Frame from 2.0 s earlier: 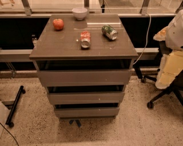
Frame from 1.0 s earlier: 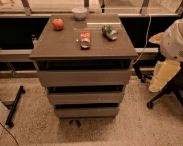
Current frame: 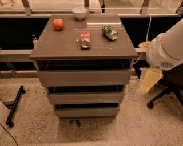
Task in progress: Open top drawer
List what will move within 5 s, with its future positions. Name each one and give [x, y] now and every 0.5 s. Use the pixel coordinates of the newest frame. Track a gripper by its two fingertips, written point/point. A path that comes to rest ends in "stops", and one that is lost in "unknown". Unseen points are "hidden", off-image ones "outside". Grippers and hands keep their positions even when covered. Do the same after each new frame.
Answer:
grey top drawer: [85, 65] [85, 65] [85, 65] [85, 65] [85, 65] [85, 65] [85, 65] [85, 66] [85, 70] stops
robot gripper with yellow fingers: [139, 46]/[140, 93] [131, 54]/[129, 96] [125, 59]/[120, 98] [120, 63]/[113, 97] [117, 65]/[109, 96] [116, 66]/[107, 93] [115, 66]/[106, 91] [113, 69]/[108, 87] [111, 75]/[111, 82] [111, 76]/[110, 85] [110, 77]/[110, 87]

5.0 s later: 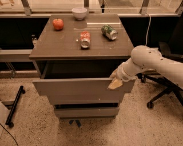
grey top drawer: [85, 71] [85, 71] [85, 71] [85, 71] [85, 74] [84, 75] [84, 75] [84, 75] [84, 77] [84, 80] [84, 83]
robot gripper with yellow fingers: [110, 77]/[110, 87] [111, 75]/[110, 92] [112, 74]/[110, 97] [111, 76]/[109, 91] [110, 80]/[110, 90] [111, 81]/[110, 95] [112, 75]/[111, 100] [114, 77]/[112, 106] [114, 83]/[112, 107] [114, 89]/[112, 105] [116, 91]/[114, 112]

